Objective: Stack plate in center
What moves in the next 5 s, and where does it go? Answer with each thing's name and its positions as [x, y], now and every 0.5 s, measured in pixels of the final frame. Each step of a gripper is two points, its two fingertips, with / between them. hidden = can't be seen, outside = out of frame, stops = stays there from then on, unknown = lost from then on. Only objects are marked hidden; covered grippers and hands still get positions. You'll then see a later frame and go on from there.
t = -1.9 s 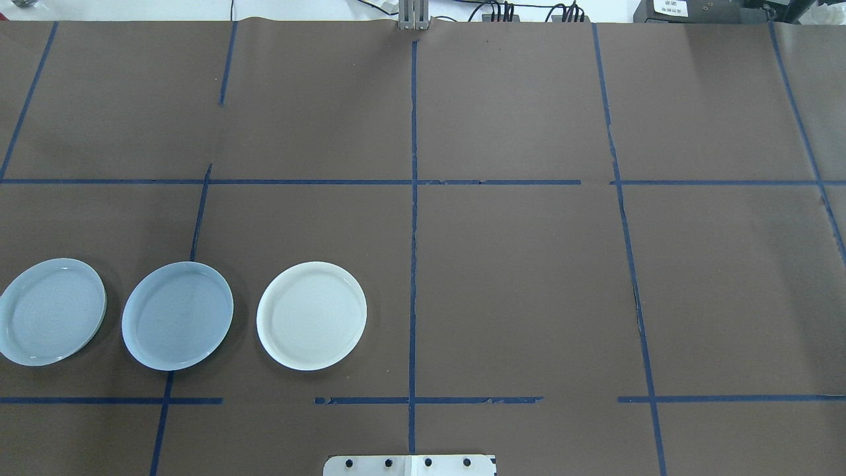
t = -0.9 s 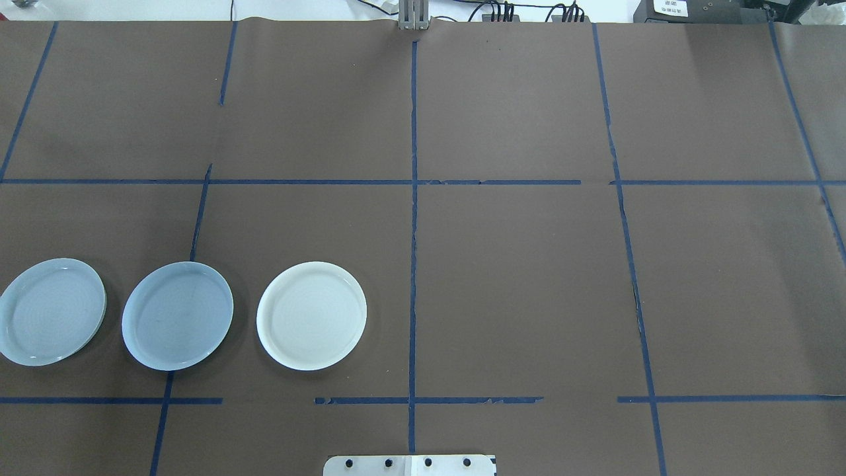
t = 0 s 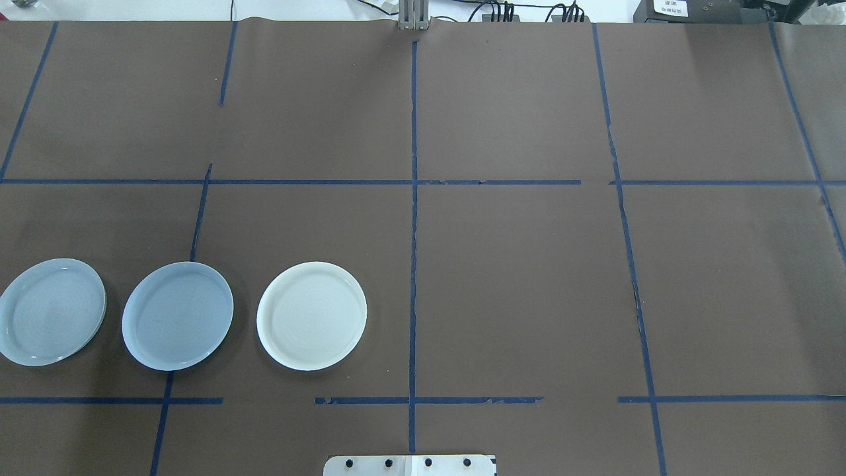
pale blue plate: [52, 312] [52, 312] [52, 312] [54, 313] [46, 303] [45, 257] [88, 247] [161, 272] [174, 282] [171, 295] [172, 307]
robot gripper: outside [16, 290]/[0, 304] [20, 297]/[0, 311] [15, 305]/[7, 309] [3, 292]/[0, 297] outside [42, 253]/[36, 258] [115, 281]/[109, 286] [130, 292]/[124, 297] [125, 304]/[120, 308] [127, 311]/[116, 317]

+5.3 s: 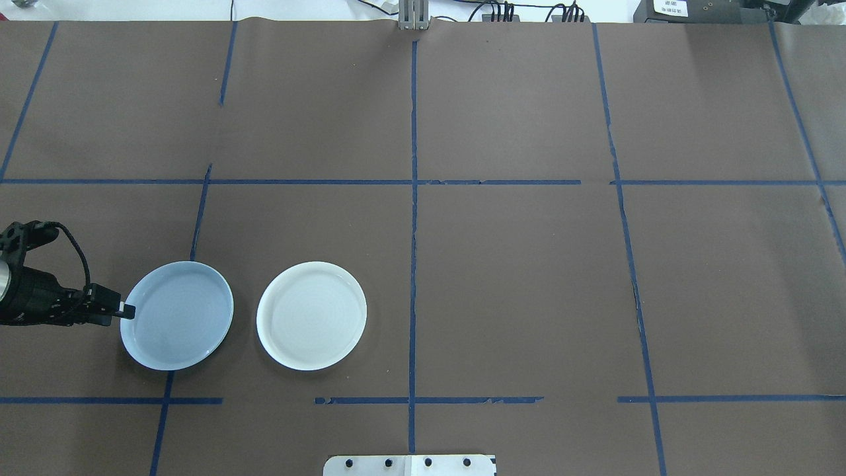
white plate: [312, 315] [312, 315] [312, 315] [312, 315] [312, 315] [312, 315] [315, 315] [315, 316] [324, 331] [315, 324] [228, 315]
robot gripper: [133, 312]/[114, 320] [162, 305]/[121, 319] [223, 309]/[177, 327] [289, 322]/[242, 342] [300, 324]/[257, 344] [294, 328]/[262, 344] [288, 334]/[269, 342] [285, 338]/[275, 343] [276, 345]/[272, 349] [264, 335]/[259, 340] [176, 317]/[170, 322]

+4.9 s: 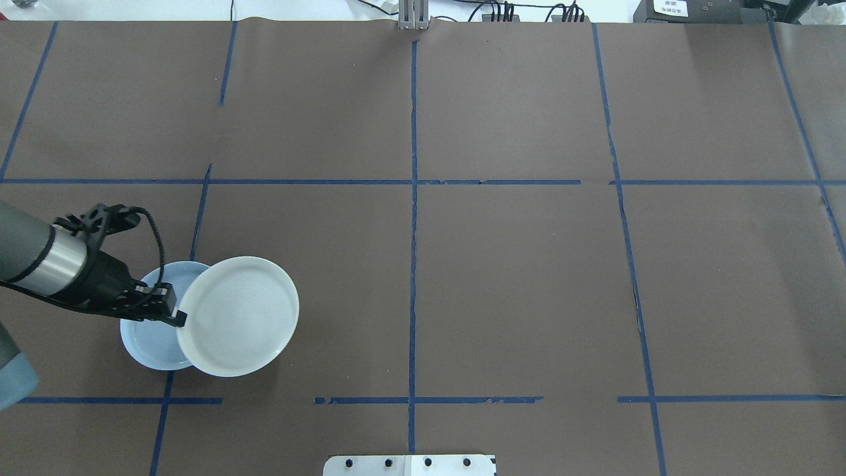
white plate: [238, 316] [166, 306] [160, 308] [173, 313] stops
robot gripper: [185, 319]/[180, 324] [116, 304]/[110, 309] [112, 304]/[107, 309] [119, 304]/[107, 309] [127, 301]/[87, 304] [108, 301]/[67, 305] [40, 283]/[19, 288] outside outside outside outside

